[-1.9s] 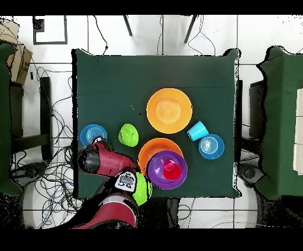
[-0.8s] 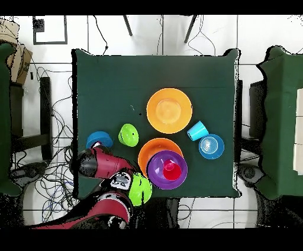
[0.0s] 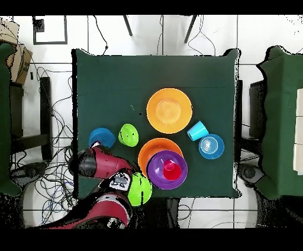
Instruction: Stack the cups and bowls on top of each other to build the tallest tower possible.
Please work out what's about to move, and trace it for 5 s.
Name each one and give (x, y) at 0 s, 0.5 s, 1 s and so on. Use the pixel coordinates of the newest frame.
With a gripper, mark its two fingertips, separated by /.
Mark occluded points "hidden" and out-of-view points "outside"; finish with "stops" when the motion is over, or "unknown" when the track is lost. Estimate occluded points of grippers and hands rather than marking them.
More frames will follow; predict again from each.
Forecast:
gripper: (108, 149)/(108, 149) (103, 142)/(103, 142) (100, 142)/(100, 142) (97, 139)/(104, 145) (98, 139)/(105, 146) (101, 144)/(108, 150) (104, 144)/(110, 150) (106, 146)/(112, 152) (106, 148)/(112, 154) (104, 149)/(110, 155) (103, 147)/(109, 153)

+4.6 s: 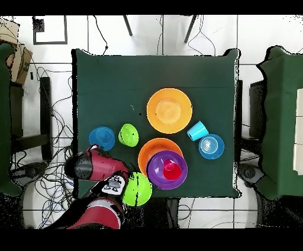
translucent blue bowl: (102, 139) (104, 138) (105, 134) (99, 130) (98, 129) (93, 128) (87, 127) (83, 126) (89, 124) (106, 124) (110, 133)
gripper: (104, 149)/(110, 155) (103, 147)/(109, 153) (104, 142)/(109, 148) (108, 141)/(108, 141) (107, 138)/(107, 138) (102, 138)/(102, 138) (97, 138)/(97, 138) (95, 135)/(95, 135) (100, 134)/(100, 134) (119, 137)/(119, 137) (123, 146)/(123, 146)

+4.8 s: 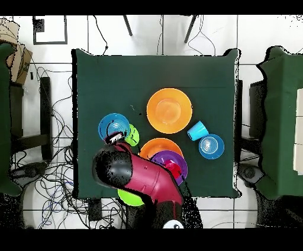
translucent blue bowl: (114, 128) (105, 140) (92, 148) (99, 148) (112, 147) (122, 148) (122, 152) (126, 157) (126, 161) (127, 163) (128, 164)
gripper: (125, 141)/(125, 141) (117, 152)/(117, 152) (108, 159)/(108, 159) (111, 161)/(111, 161) (124, 159)/(124, 159) (135, 161)/(135, 161) (134, 164)/(134, 164) (138, 168)/(138, 168) (139, 173)/(139, 173) (139, 176)/(139, 176) (143, 175)/(143, 175)

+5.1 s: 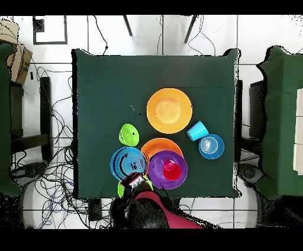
translucent blue bowl: (128, 164) (128, 167) (136, 167) (142, 169) (145, 169) (149, 169) (157, 170) (163, 169) (165, 163) (167, 156) (166, 153)
gripper: (142, 177)/(142, 177) (142, 178)/(142, 178) (151, 179)/(151, 179) (155, 180)/(155, 180) (159, 180)/(159, 180) (163, 180)/(163, 180) (171, 181)/(171, 181) (177, 181)/(177, 181) (180, 173)/(180, 173) (183, 165)/(183, 165) (182, 161)/(182, 161)

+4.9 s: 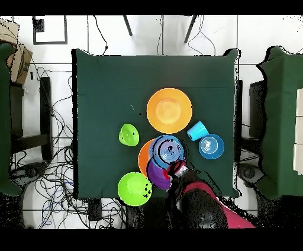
translucent blue bowl: (167, 152) (161, 155) (159, 158) (158, 159) (159, 159) (158, 159) (155, 163) (155, 165) (159, 164) (160, 162) (159, 161)
gripper: (183, 162)/(183, 162) (177, 163)/(177, 163) (175, 166)/(175, 166) (175, 166)/(175, 166) (176, 166)/(176, 166) (174, 167)/(174, 167) (172, 170)/(172, 170) (171, 171)/(171, 171) (176, 170)/(176, 170) (178, 168)/(178, 168) (176, 166)/(176, 166)

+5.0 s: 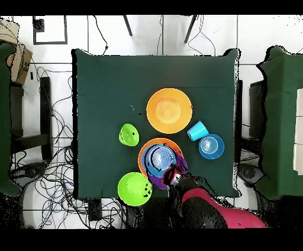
translucent blue bowl: (159, 161) (160, 161) (160, 162) (159, 162) (157, 160) (157, 155) (157, 149) (156, 142) (159, 133) (163, 133) (166, 134)
gripper: (176, 166)/(176, 166) (178, 165)/(178, 165) (177, 167)/(177, 167) (176, 167)/(176, 167) (176, 166)/(176, 166) (175, 160)/(175, 160) (176, 155)/(176, 155) (174, 148)/(174, 148) (176, 138)/(176, 138) (181, 139)/(181, 139) (184, 140)/(184, 140)

